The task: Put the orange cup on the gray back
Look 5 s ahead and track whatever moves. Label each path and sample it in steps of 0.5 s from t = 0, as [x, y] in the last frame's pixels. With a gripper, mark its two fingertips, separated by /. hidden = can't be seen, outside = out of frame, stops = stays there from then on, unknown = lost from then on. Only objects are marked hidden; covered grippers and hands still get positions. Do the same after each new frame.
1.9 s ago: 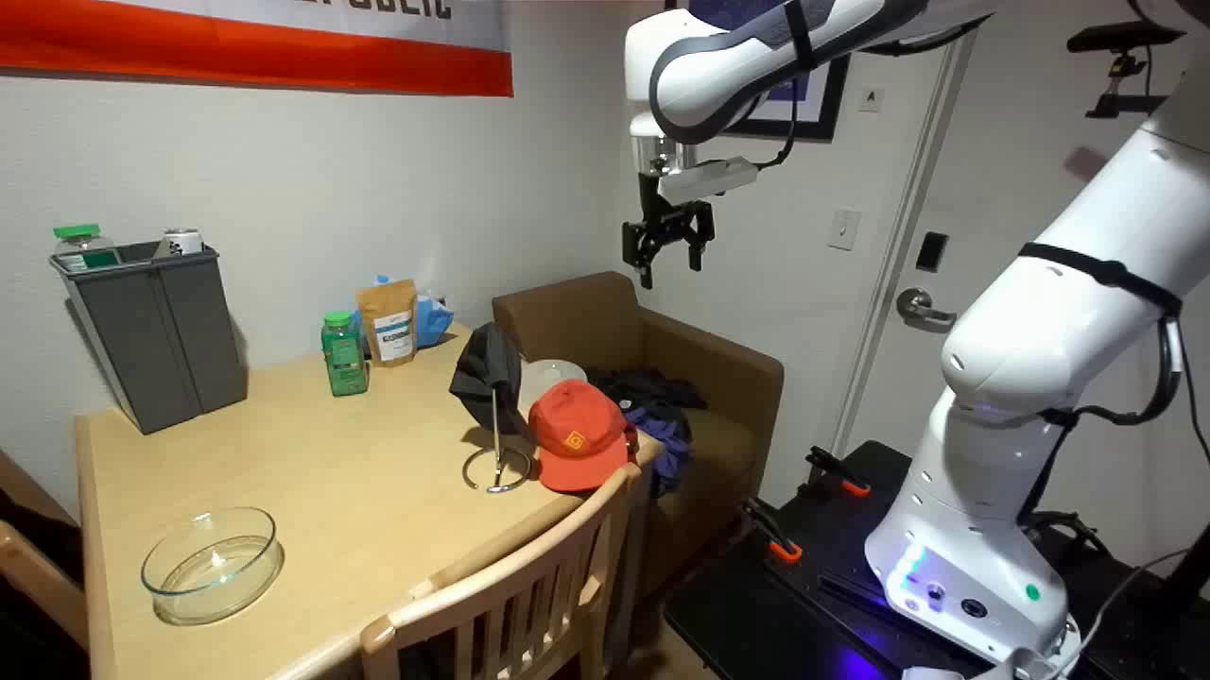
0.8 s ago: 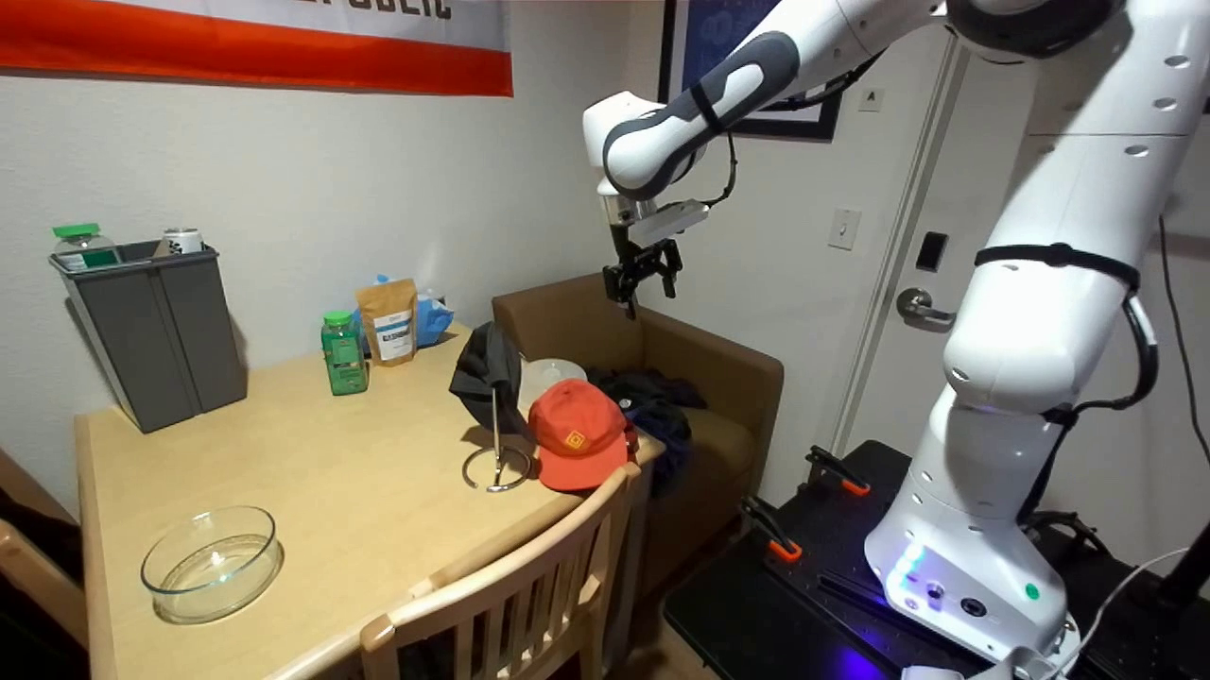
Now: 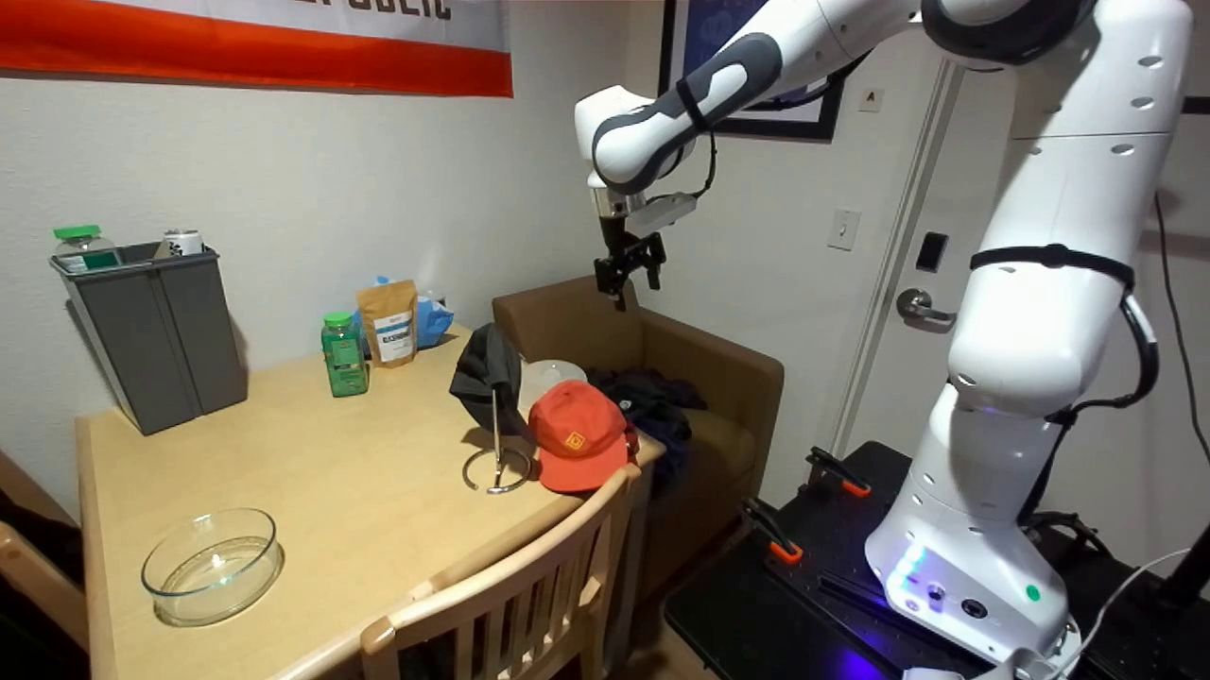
orange baseball cap: [579, 434] [579, 434] [579, 434] [579, 435] [579, 436] [576, 426] [572, 395] [587, 352] [600, 323] [596, 305] [580, 306]
gripper: [653, 289]/[622, 309] [633, 342]/[608, 359] [629, 378]/[608, 390] [614, 380]/[594, 391] [607, 395]/[594, 403] [597, 395]/[596, 396] [588, 356]/[587, 357] [603, 315]/[602, 315] [623, 281]/[622, 281] [619, 260]/[619, 261] [604, 255]/[603, 256]

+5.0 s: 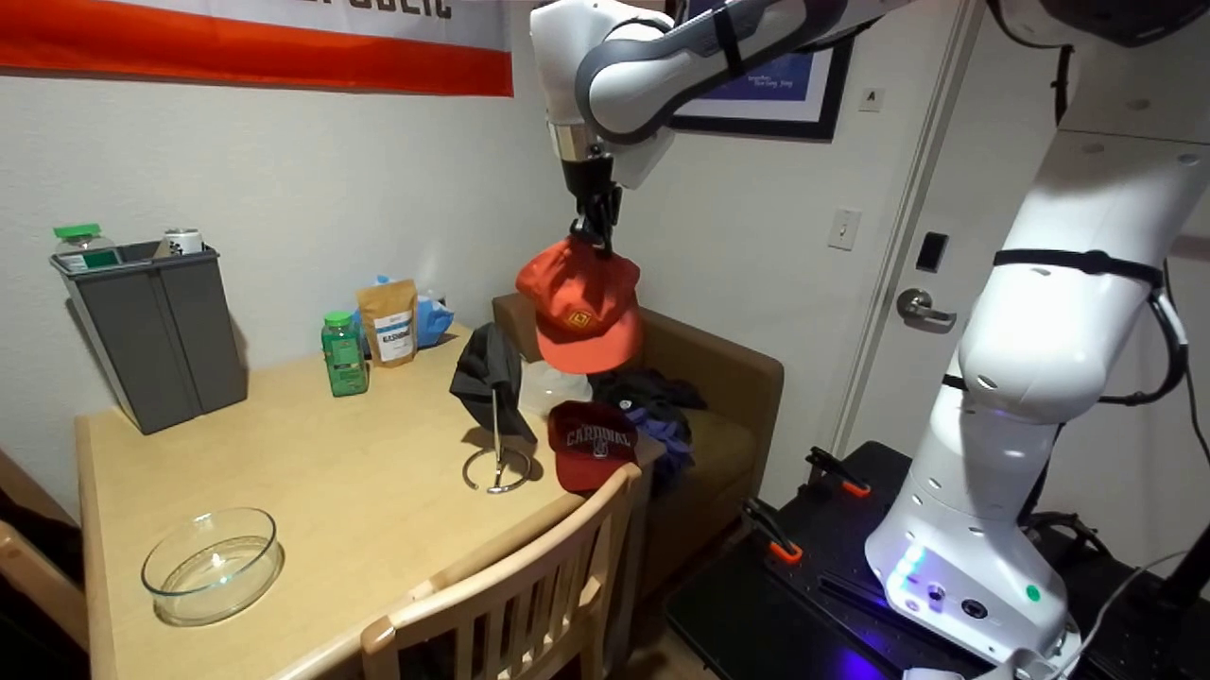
orange baseball cap: [580, 306] [564, 304] [555, 309] [531, 303] [505, 296] [496, 310] [486, 324] [478, 336] [479, 346] [480, 355] [480, 363]
gripper: [604, 255]/[603, 256] [586, 250]/[586, 251] [572, 254]/[572, 256] [564, 256]/[563, 257] [526, 236]/[526, 238] [498, 254]/[497, 255] [494, 277]/[493, 278] [502, 287]/[501, 287] [502, 305]/[502, 306] [506, 325]/[505, 326] [513, 334]/[512, 335]

